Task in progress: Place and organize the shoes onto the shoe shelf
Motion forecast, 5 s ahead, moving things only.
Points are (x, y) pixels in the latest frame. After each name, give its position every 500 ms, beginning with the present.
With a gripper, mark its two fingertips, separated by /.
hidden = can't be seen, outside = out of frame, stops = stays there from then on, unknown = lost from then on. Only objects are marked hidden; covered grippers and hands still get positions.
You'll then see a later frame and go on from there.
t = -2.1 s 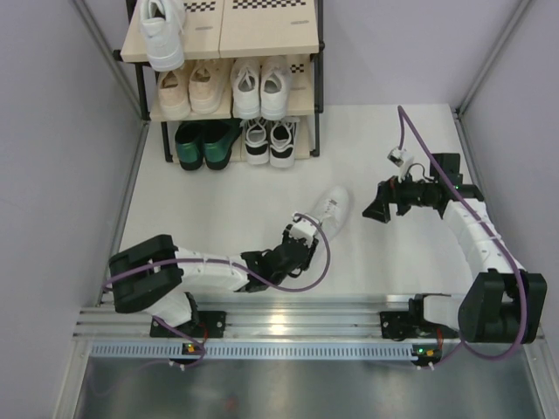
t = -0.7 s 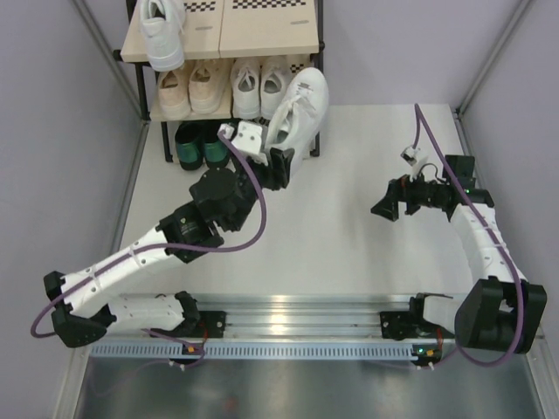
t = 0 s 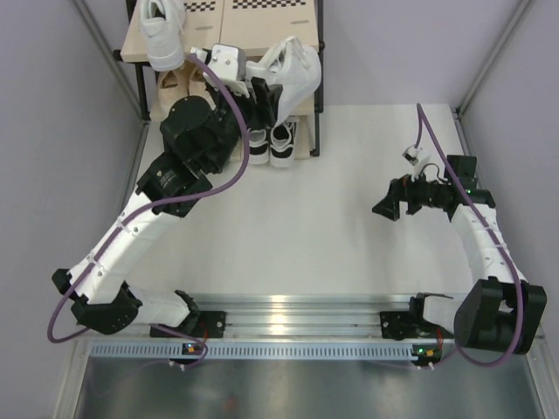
white sneaker: (284, 83) (294, 125) (303, 168) (313, 210) (322, 251) (327, 250) (328, 250) (326, 247) (300, 168) (273, 90) (240, 33)
robot's left gripper: (252, 80)/(278, 85) (253, 91)/(276, 95) (273, 193)/(289, 197) (287, 241)/(301, 250) (296, 264)/(310, 274) (296, 266)/(317, 281) (304, 267)/(312, 273) (298, 261)/(312, 273) (284, 235)/(300, 248) (267, 159)/(291, 170) (218, 52)/(244, 52)
robot's right gripper: (373, 209)/(392, 197) (371, 209)/(388, 197) (367, 208)/(378, 198) (357, 218)/(368, 209) (351, 227)/(364, 215) (352, 225)/(366, 212) (352, 223)/(367, 209) (358, 216)/(374, 201) (383, 195)/(402, 184) stops

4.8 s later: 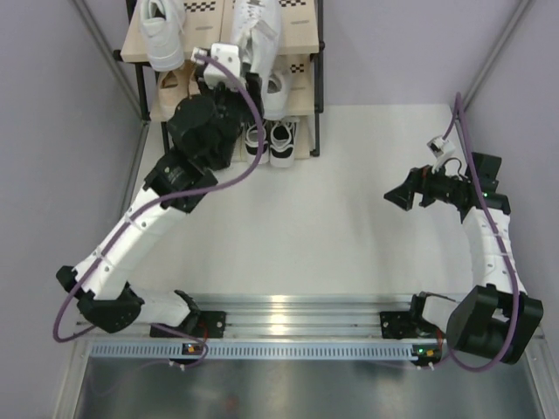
white sneaker: (255, 37) (218, 28) (204, 25) stops
robot's left gripper: (232, 76)/(258, 79) (195, 35)/(218, 32) (182, 29)/(205, 24) (181, 28)/(204, 24) (178, 26)/(211, 18) (159, 5)/outside (181, 21)/(183, 21) (260, 56)/(260, 56) (237, 40)/(237, 40) (218, 39)/(218, 39) (214, 37)/(214, 37)

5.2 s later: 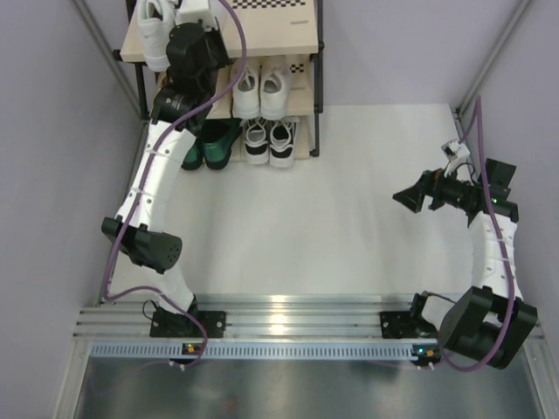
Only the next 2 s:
robot's left gripper: (215, 37)/(216, 36) (201, 70)/(235, 72) (204, 213)/(230, 214) (187, 219)/(215, 215) (184, 220)/(213, 215)
robot's right gripper: (395, 195)/(414, 187) (397, 195)/(417, 186) (397, 198)/(418, 189) (410, 192)/(438, 181) (411, 190)/(440, 181)

